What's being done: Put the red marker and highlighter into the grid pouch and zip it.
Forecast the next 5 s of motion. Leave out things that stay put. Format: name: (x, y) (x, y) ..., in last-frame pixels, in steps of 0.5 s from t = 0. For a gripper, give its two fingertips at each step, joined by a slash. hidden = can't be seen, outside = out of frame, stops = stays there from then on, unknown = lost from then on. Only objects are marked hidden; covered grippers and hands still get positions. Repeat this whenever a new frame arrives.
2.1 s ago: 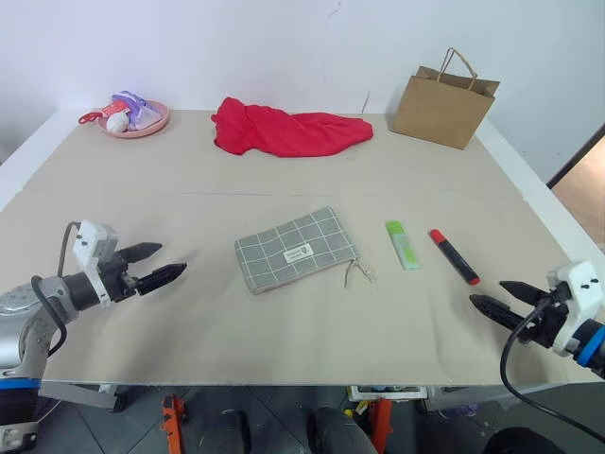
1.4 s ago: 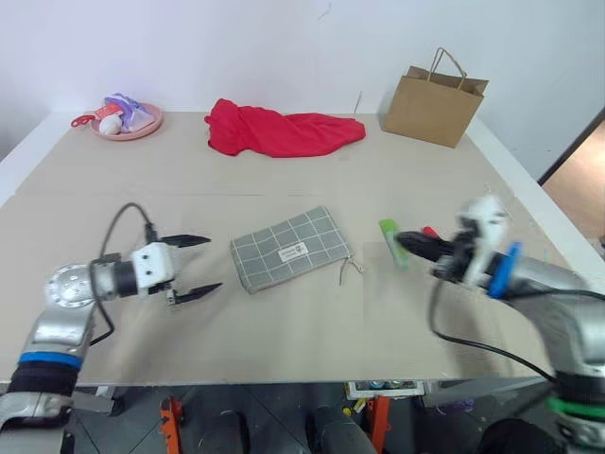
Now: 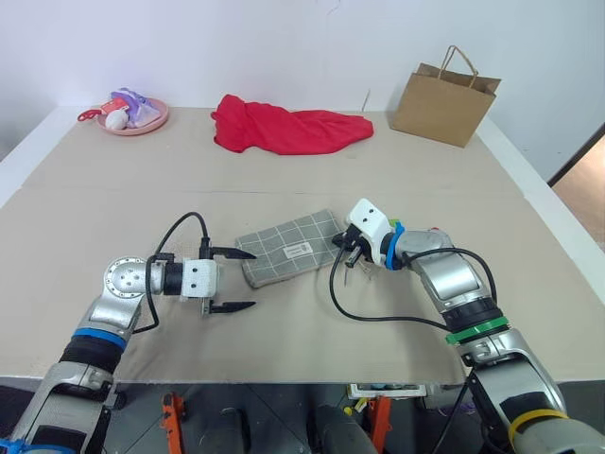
grey grid zipper pouch: (297, 250) (297, 250) (297, 249) (296, 244) (300, 232) (305, 219) (306, 214) (306, 215) (307, 217) (311, 222) (313, 219)
left gripper: (257, 257)/(256, 303) (281, 249)/(278, 293) (284, 245)/(281, 284) (285, 261)/(282, 268) (288, 245)/(287, 252) (290, 228)/(292, 234) (290, 223)/(294, 229) (290, 226)/(293, 232) (290, 228)/(294, 234) (293, 227)/(297, 233) (294, 225)/(298, 231)
right gripper: (332, 241)/(336, 237) (331, 240)/(335, 236) (331, 240)/(335, 236) (331, 240)/(335, 236) (339, 232)/(343, 229) (346, 222)/(350, 219) (349, 216)/(353, 213) (344, 217)/(348, 214) (336, 223)/(340, 220) (314, 246)/(317, 242) (315, 238)/(322, 232)

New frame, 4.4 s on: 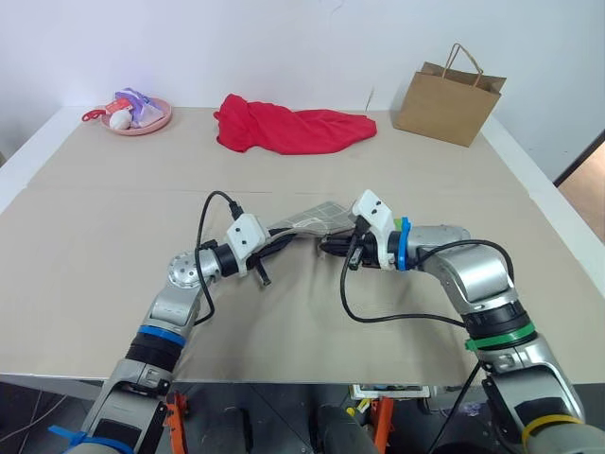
grey grid zipper pouch: (310, 223) (313, 219) (314, 219) (316, 219) (329, 223) (323, 220) (326, 222) (329, 221) stops
red and black marker: hidden hidden hidden (460, 256) (460, 256) (457, 256) (420, 211) (413, 216) (406, 221) (401, 217) (398, 220)
left gripper: (293, 228)/(297, 234) (294, 224)/(298, 230) (295, 228)/(299, 234) (296, 231)/(301, 236) (302, 231)/(307, 236) (296, 227)/(301, 233) (299, 229)/(303, 235) (301, 229)/(306, 235) stops
right gripper: (319, 247)/(321, 243) (298, 241)/(301, 237) (383, 227)/(409, 213) (446, 246)/(476, 236) (448, 257)/(462, 252) (451, 260)/(461, 254) (418, 220)/(423, 206) (412, 225)/(417, 211) (406, 229)/(411, 216) (403, 225)/(406, 211) (400, 228)/(404, 214)

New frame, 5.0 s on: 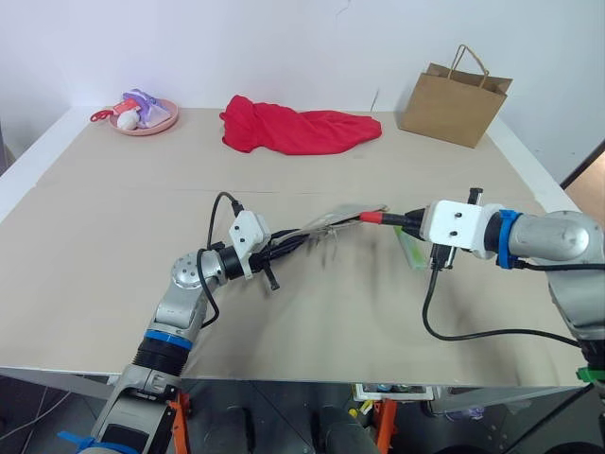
grey grid zipper pouch: (332, 221) (332, 221) (330, 220) (333, 223) (333, 223) (333, 224) (333, 227) (328, 232) (324, 233) (336, 231) (336, 233)
red and black marker: (398, 220) (403, 216) (397, 219) (389, 232) (394, 226) (386, 226) (372, 227) (337, 235) (326, 235) (338, 232) (338, 234)
right gripper: (400, 228)/(404, 214) (406, 224)/(409, 210) (400, 226)/(404, 212) (392, 239)/(396, 224) (397, 235)/(400, 219) (389, 235)/(391, 220) (379, 236)/(381, 221) (340, 240)/(340, 229) (320, 264)/(324, 222) (371, 237)/(385, 195) (400, 228)/(435, 210)

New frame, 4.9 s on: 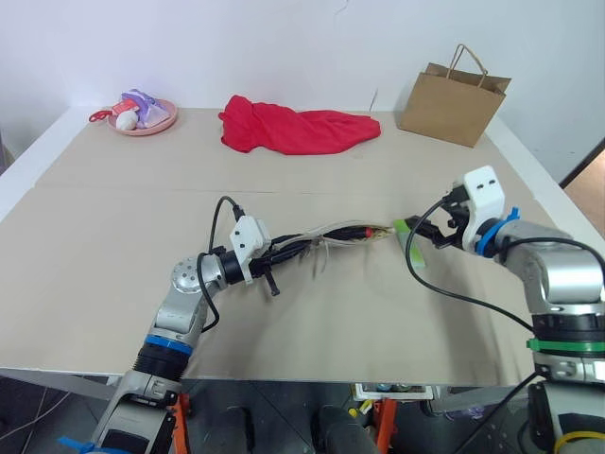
green highlighter: (408, 244) (408, 244) (414, 244) (432, 195) (421, 211) (410, 228) (389, 240) (352, 240) (343, 238) (353, 233) (348, 234)
right gripper: (405, 220)/(441, 203) (380, 257)/(412, 236) (405, 250)/(421, 245) (426, 209)/(441, 190) (419, 225)/(429, 206) (411, 241)/(418, 221) (390, 253)/(395, 233) (351, 250)/(355, 230) (336, 248)/(341, 228) (350, 240)/(358, 216) (376, 222)/(388, 184)

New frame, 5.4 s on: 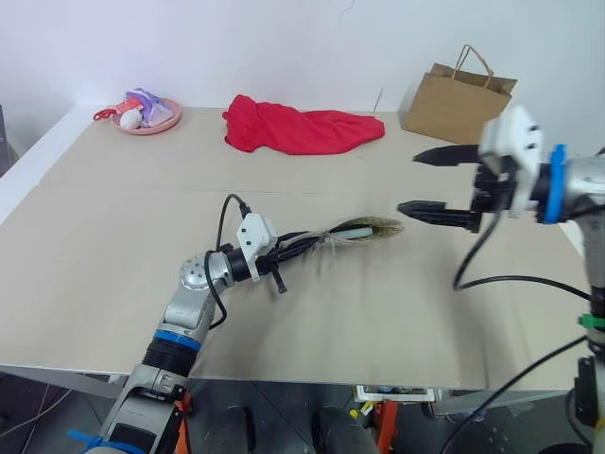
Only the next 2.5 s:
grey grid zipper pouch: (343, 232) (346, 236) (345, 234) (343, 232) (352, 240) (356, 241)
right gripper: (397, 207)/(412, 159) (371, 264)/(390, 230) (331, 270)/(353, 247) (317, 251)/(331, 238) (342, 256)/(349, 249) (379, 270)/(398, 252)

